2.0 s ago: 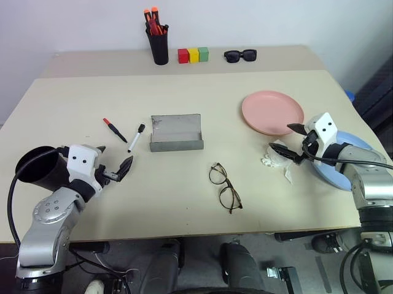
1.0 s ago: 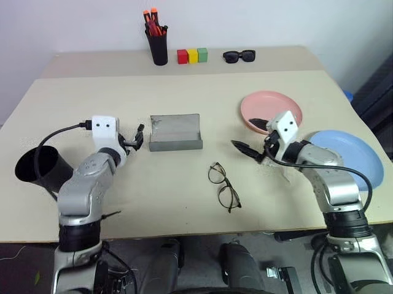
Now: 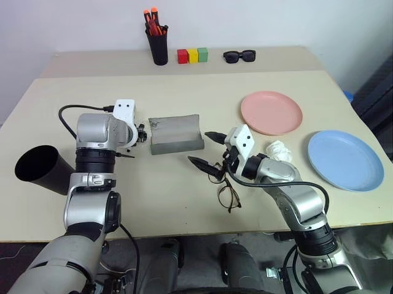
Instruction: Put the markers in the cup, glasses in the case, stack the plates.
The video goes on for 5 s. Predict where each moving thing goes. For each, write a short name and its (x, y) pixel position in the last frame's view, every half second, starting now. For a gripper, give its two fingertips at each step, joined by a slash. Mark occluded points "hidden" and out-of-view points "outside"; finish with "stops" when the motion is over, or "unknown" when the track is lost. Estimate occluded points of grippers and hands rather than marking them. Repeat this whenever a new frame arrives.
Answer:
white marker with black cap: (136, 138) hidden (7, 56) hidden hidden hidden (52, 157) stops
black marker with red cap: hidden hidden (115, 130) (115, 130) (115, 130) (115, 130) (115, 130) hidden hidden hidden (2, 142)
left gripper: (133, 136)/(140, 135) (124, 107)/(130, 107) (14, 64)/(19, 65) (9, 95)/(23, 87) (4, 125)/(27, 110) (0, 132)/(34, 111) (76, 123)/(110, 114) (106, 131)/(124, 125) (91, 125)/(96, 123) (0, 113)/(0, 111) (7, 149)/(13, 146)
right gripper: (187, 156)/(204, 133) (186, 157)/(203, 133) (183, 142)/(200, 117) (177, 152)/(190, 124) (171, 163)/(180, 131) (166, 171)/(172, 136) (168, 163)/(177, 129) (169, 163)/(179, 131) (169, 164)/(179, 132) (171, 168)/(181, 136) (168, 169)/(176, 137)

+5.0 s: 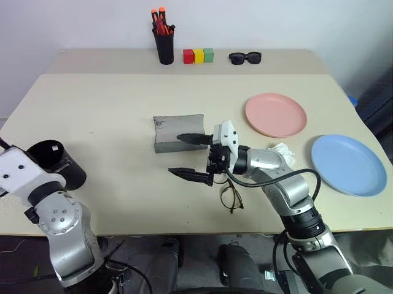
black marker with red cap: (2, 142) (17, 133) (47, 149) (48, 158) (48, 158) (49, 158) (52, 156) (52, 156) (52, 156) (48, 158) (48, 158)
gray glasses case: (176, 135) (176, 135) (176, 135) (176, 135) (177, 135) (179, 142) (181, 155) (181, 152) (181, 152) (177, 153) (177, 153)
tortoiseshell eyeglasses: (226, 187) (226, 187) (226, 187) (226, 187) (226, 187) (226, 187) (226, 187) (226, 187) (227, 187) (214, 145) (172, 140)
left gripper: (7, 149)/(13, 146) (25, 150)/(31, 146) (15, 136)/(45, 123) (126, 122)/(156, 126) (163, 140)/(176, 156) (172, 154)/(176, 160) (170, 167)/(174, 174) (172, 150)/(176, 167) (170, 161)/(175, 179) (158, 175)/(170, 190) (142, 178)/(157, 189)
right gripper: (168, 169)/(176, 137) (168, 168)/(176, 136) (168, 168)/(177, 136) (187, 163)/(196, 133) (225, 166)/(236, 138) (228, 172)/(240, 147) (226, 185)/(238, 166) (219, 190)/(232, 176) (223, 183)/(225, 180) (210, 147)/(212, 143) (169, 140)/(170, 137)

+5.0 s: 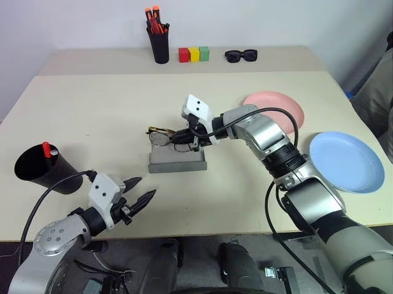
gray glasses case: (177, 153) (177, 153) (177, 153) (176, 154) (176, 157) (177, 162) (178, 165) (178, 165) (182, 165) stops
tortoiseshell eyeglasses: (172, 140) (177, 148) (180, 155) (179, 159) (178, 162) (178, 162) hidden hidden hidden hidden hidden
pink plate: (273, 113) (273, 113) (273, 113) (273, 113) (273, 113) (273, 113) (274, 113) (276, 112) (332, 107) (350, 157) (351, 159)
crumpled white tissue: hidden hidden (278, 158) (278, 158) (278, 158) (278, 158) (278, 158) (278, 158) (282, 158) (282, 158) (288, 156)
left gripper: (142, 178)/(157, 189) (145, 157)/(156, 165) (150, 130)/(156, 133) (157, 116)/(161, 118) (163, 131)/(166, 134) (167, 146)/(169, 149) (174, 157)/(176, 160) (183, 151)/(185, 154) (204, 158)/(206, 161) (212, 159)/(214, 162) (211, 159)/(213, 162)
right gripper: (169, 140)/(170, 137) (178, 149)/(181, 139) (188, 155)/(192, 137) (206, 163)/(211, 143) (225, 164)/(232, 143) (233, 149)/(243, 131) (246, 133)/(256, 121) (254, 130)/(257, 126) (310, 129)/(316, 124) (335, 172)/(335, 163) (313, 163)/(316, 155)

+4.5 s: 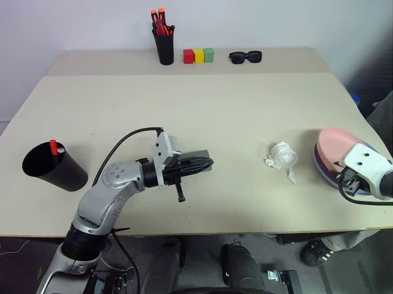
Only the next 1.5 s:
crumpled white tissue: (282, 158) (288, 156) (293, 155) (336, 163)
left gripper: (212, 159)/(214, 162) (211, 159)/(213, 162) (210, 159)/(211, 162) (204, 150)/(206, 153)
right gripper: (335, 172)/(335, 163) (313, 163)/(316, 155) (292, 155)/(298, 148) (329, 158)/(337, 152)

